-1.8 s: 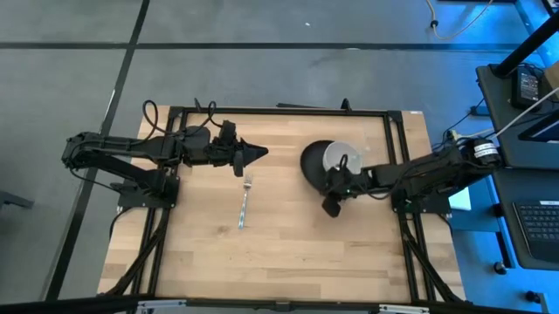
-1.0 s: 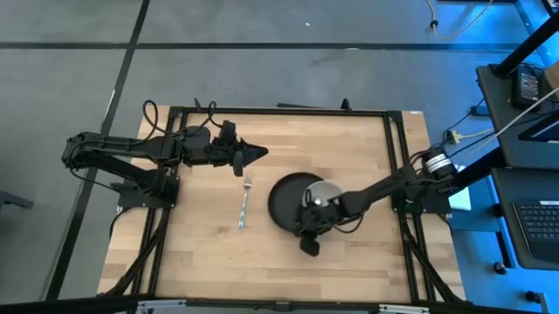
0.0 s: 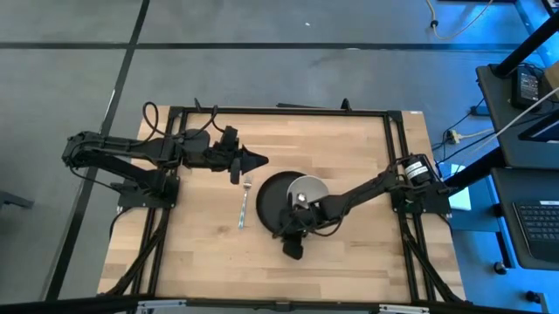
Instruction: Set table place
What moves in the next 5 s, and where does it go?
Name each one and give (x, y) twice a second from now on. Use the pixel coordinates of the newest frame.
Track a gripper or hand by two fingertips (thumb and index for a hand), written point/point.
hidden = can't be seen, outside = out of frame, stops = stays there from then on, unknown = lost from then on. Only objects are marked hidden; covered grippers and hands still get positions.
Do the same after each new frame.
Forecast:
white bowl: (307, 196) (307, 196) (308, 196) (308, 196) (308, 196) (308, 196) (307, 194) (307, 196) (308, 198) (304, 205) (298, 204)
hand on the left: outside outside outside outside outside (64, 2)/(63, 9) (79, 36)/(79, 43) (123, 24)/(122, 33) outside outside outside
hand on the right: outside outside outside outside outside (70, 2)/(74, 7) (80, 34)/(85, 41) (130, 16)/(136, 22) (170, 2)/(176, 4) outside outside
robot's right gripper: (282, 242)/(283, 235) (272, 242)/(272, 234) (298, 200)/(299, 194) (309, 181)/(310, 175) (306, 181)/(308, 175) (311, 184)/(312, 178) (311, 182)/(312, 176) (312, 178)/(314, 172) (316, 182)/(317, 177) (310, 184)/(310, 183) (298, 187)/(298, 186)

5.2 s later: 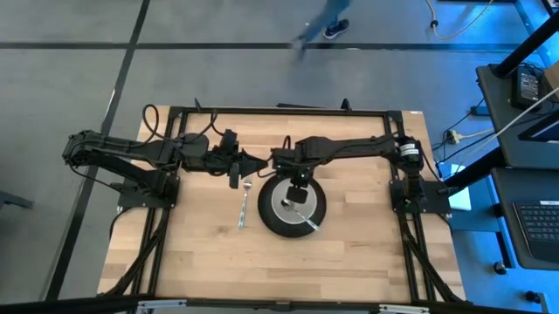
robot's right gripper: (297, 184)/(297, 184) (298, 189)/(298, 189) (296, 187)/(296, 187) (296, 189)/(297, 189) (294, 190)/(295, 188) (295, 192)/(296, 190) (295, 191)/(296, 189) (293, 182)/(294, 180) (290, 189)/(290, 189) (301, 196)/(301, 196) (304, 197)/(304, 197)

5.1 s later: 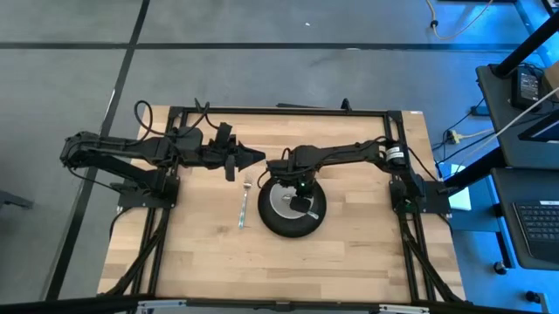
robot's left gripper: (265, 155)/(265, 156) (265, 155)/(265, 156) (242, 154)/(241, 156) (213, 150)/(213, 152) (208, 159)/(207, 162) (211, 164)/(210, 167) (214, 165)/(214, 167) (216, 164)/(215, 166) stops
robot's right gripper: (306, 198)/(307, 198) (296, 196)/(296, 196) (307, 177)/(307, 177) (344, 171)/(344, 170) (344, 179)/(344, 178) (353, 168)/(354, 168) (357, 176)/(357, 175) (358, 179)/(357, 179) stops

